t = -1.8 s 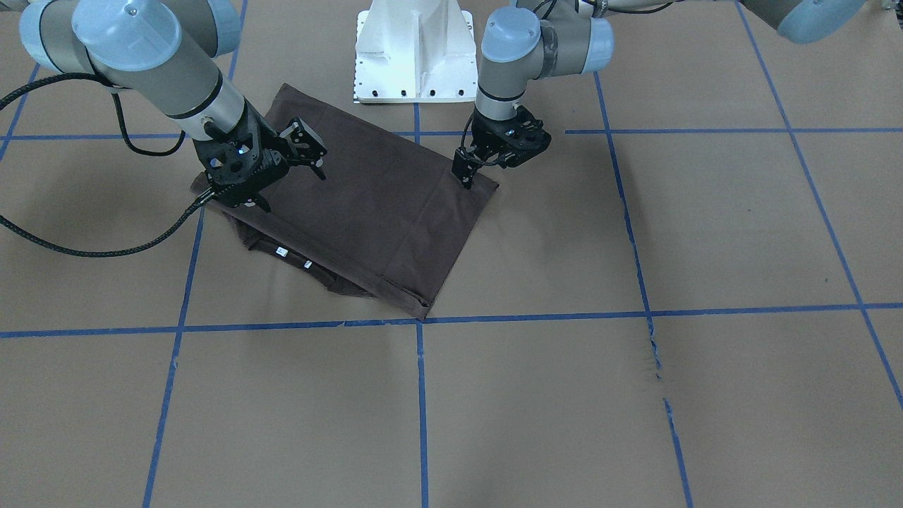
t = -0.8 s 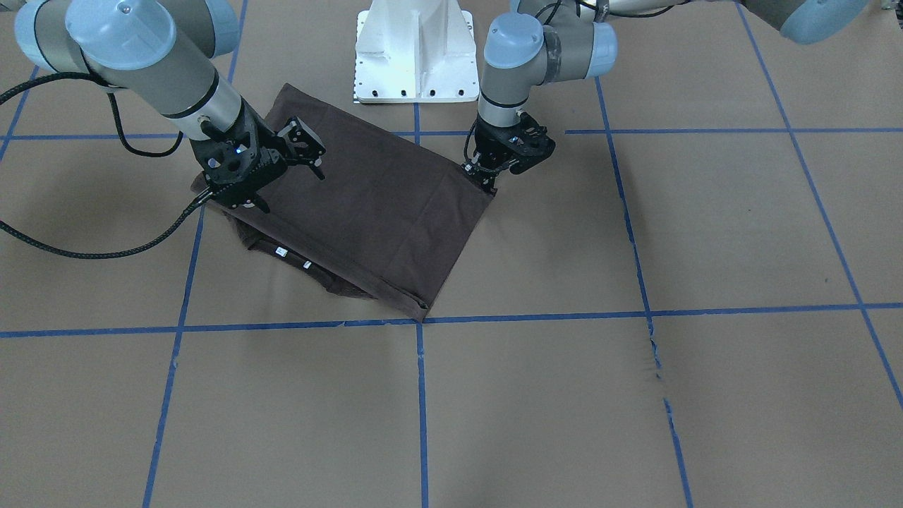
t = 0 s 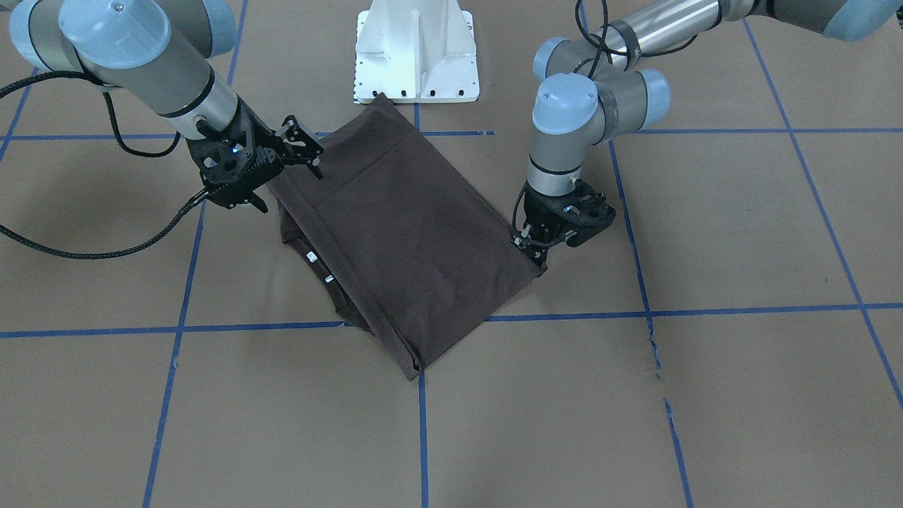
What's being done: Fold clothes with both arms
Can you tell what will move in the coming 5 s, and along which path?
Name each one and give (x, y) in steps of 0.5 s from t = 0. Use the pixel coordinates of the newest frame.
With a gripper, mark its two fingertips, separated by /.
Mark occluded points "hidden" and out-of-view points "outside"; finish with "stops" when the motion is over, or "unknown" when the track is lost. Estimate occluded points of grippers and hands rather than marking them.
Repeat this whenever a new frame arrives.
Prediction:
dark brown shirt: (404, 233) (417, 264) (429, 292) stops
robot's left gripper: (538, 263)/(537, 264) (538, 358)/(537, 358) (527, 398)/(525, 399) (553, 401)/(519, 411) (589, 345)/(535, 358) (597, 285)/(542, 295) (599, 276)/(545, 286) stops
robot's right gripper: (318, 177)/(268, 207) (315, 175)/(265, 206) (313, 177)/(262, 207) (312, 181)/(262, 209) (334, 193)/(283, 216) (379, 188)/(330, 200) (402, 187)/(356, 191) (390, 182)/(345, 182) (377, 178)/(331, 177) stops

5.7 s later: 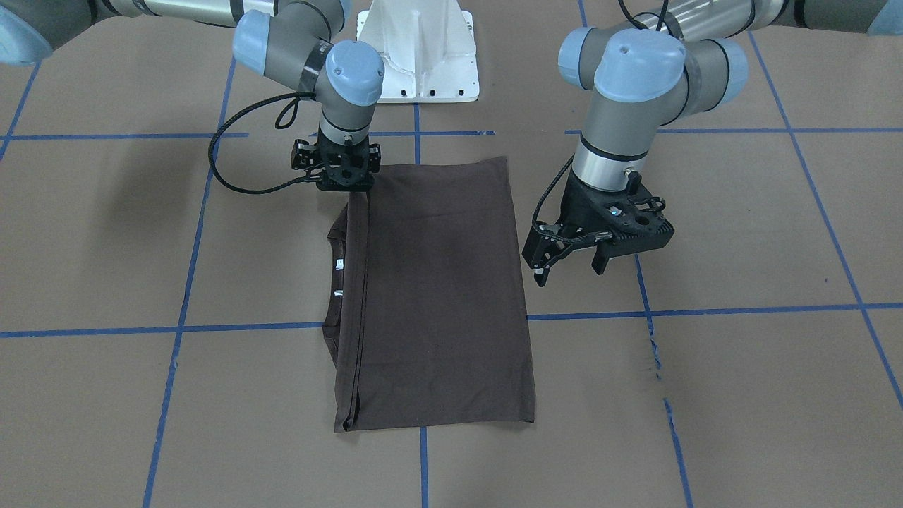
robot's left gripper: (594, 273)/(541, 283) (591, 271)/(539, 282) (590, 269)/(538, 279) (566, 232)/(524, 242) (520, 173)/(487, 188) (507, 151)/(476, 166) (512, 156)/(482, 172) (514, 158)/(485, 174) (512, 161)/(487, 176) stops
robot's right gripper: (356, 178)/(310, 176) (322, 181)/(275, 178) (327, 187)/(275, 186) (352, 186)/(298, 189) (359, 177)/(305, 181) stops

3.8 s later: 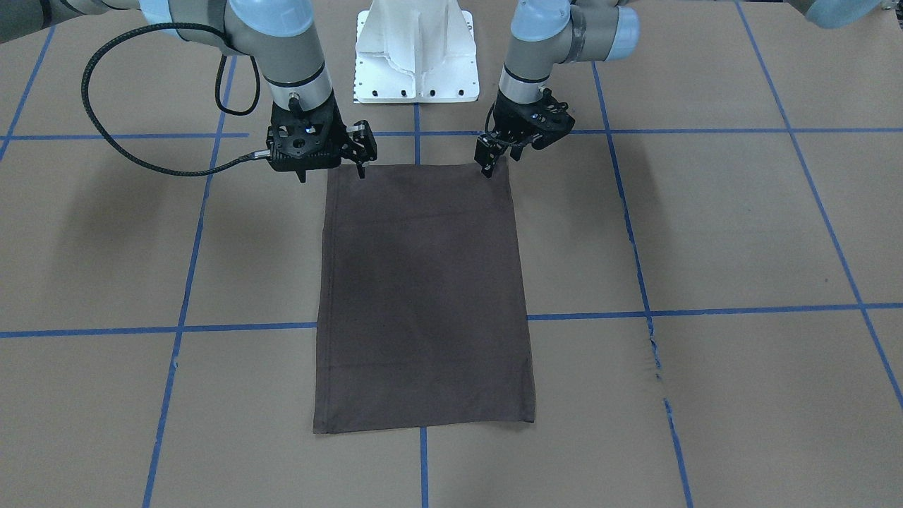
robot's left gripper: (513, 160)/(486, 175) (509, 165)/(491, 176) (508, 166)/(493, 175) (509, 164)/(491, 174) (507, 163)/(489, 173) (500, 167)/(492, 171) (496, 161)/(495, 161) stops
robot's right gripper: (360, 175)/(306, 179) (359, 176)/(306, 179) (359, 176)/(305, 179) (358, 176)/(304, 180) (357, 176)/(304, 179) (357, 176)/(304, 179) (357, 177)/(304, 176) (368, 167)/(323, 156) (372, 169)/(331, 154) (368, 179)/(329, 163) (365, 185)/(326, 168)

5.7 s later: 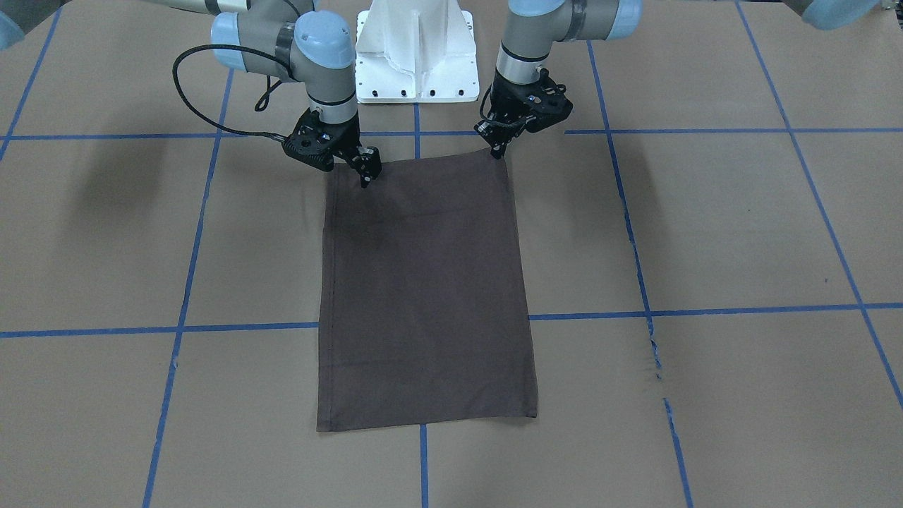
dark brown shirt: (425, 294) (425, 294) (425, 293) (425, 291) (425, 289) (431, 259) (439, 231) (442, 250) (444, 269) (440, 276) (437, 282)
robot's left gripper: (496, 157)/(496, 157) (496, 157)/(496, 157) (497, 157)/(496, 157) (497, 157)/(496, 157) (497, 156)/(497, 156) (498, 122)/(497, 122) (489, 91)/(489, 91) (497, 118)/(497, 118) (519, 230)/(518, 231) (578, 325)/(550, 338) (586, 319)/(542, 335)
robot's right gripper: (364, 185)/(325, 168) (364, 184)/(326, 168) (358, 182)/(336, 173) (352, 180)/(351, 179) (359, 182)/(358, 181) (358, 154)/(356, 154) (365, 118)/(363, 118) (367, 173)/(366, 172) (370, 288)/(369, 288) (355, 343)/(331, 335) (351, 355)/(303, 340)

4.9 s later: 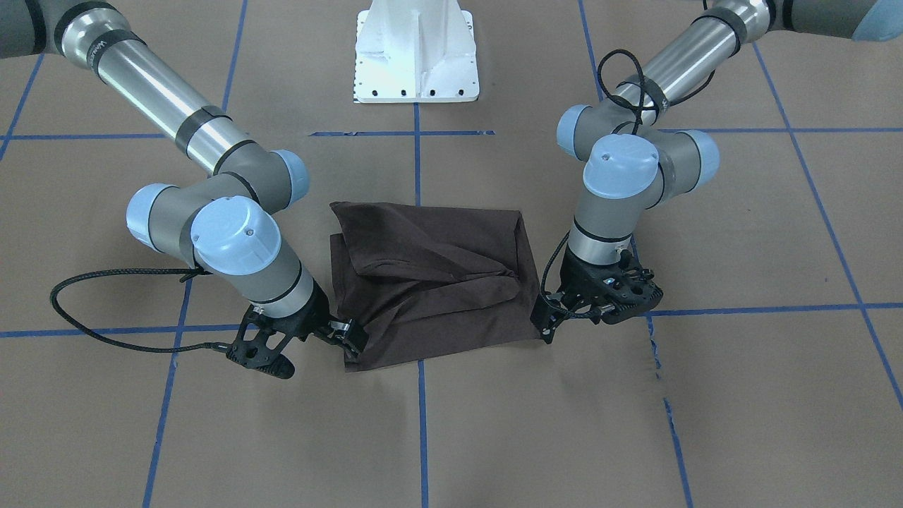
dark brown shirt: (437, 282) (437, 282) (437, 282) (437, 282) (440, 284) (456, 296) (471, 309) stops
robot's left gripper: (591, 323)/(547, 340) (551, 293)/(507, 306) (522, 279)/(489, 289) (511, 277)/(495, 282) (504, 276)/(503, 276) (549, 324)/(548, 325) (582, 354)/(556, 364) (602, 351)/(550, 366) (611, 349)/(558, 362) (637, 343)/(583, 355) (643, 342)/(589, 354)
robot's right gripper: (355, 352)/(308, 337) (314, 375)/(263, 362) (302, 380)/(249, 368) (302, 380)/(249, 368) (302, 381)/(249, 368) (300, 380)/(247, 368) (302, 374)/(250, 363) (370, 331)/(316, 330) (415, 296)/(364, 310) (432, 300)/(389, 317) (441, 306)/(405, 321)

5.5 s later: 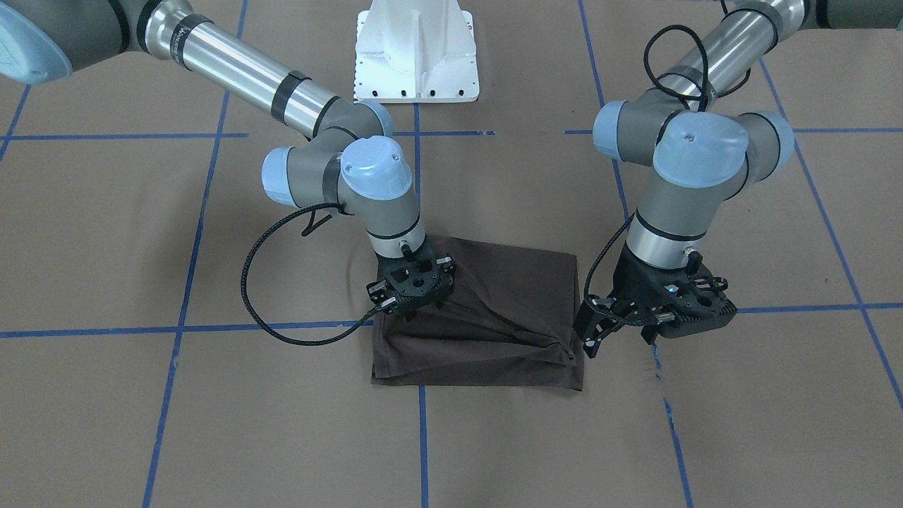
dark brown shirt: (476, 312) (476, 312) (475, 314) (473, 316) (468, 322) (459, 332) stops
robot's left gripper: (643, 341)/(590, 353) (640, 339)/(586, 350) (641, 339)/(588, 350) (641, 339)/(588, 350) (641, 339)/(588, 351) (642, 340)/(589, 351) (668, 315)/(612, 319) (834, 312)/(764, 309) outside outside outside
robot's right gripper: (438, 305)/(407, 318) (433, 304)/(410, 314) (424, 309)/(415, 312) (415, 324)/(413, 325) (391, 355)/(389, 356) (391, 361)/(355, 371) (256, 367)/(194, 382) (32, 320)/outside outside outside outside

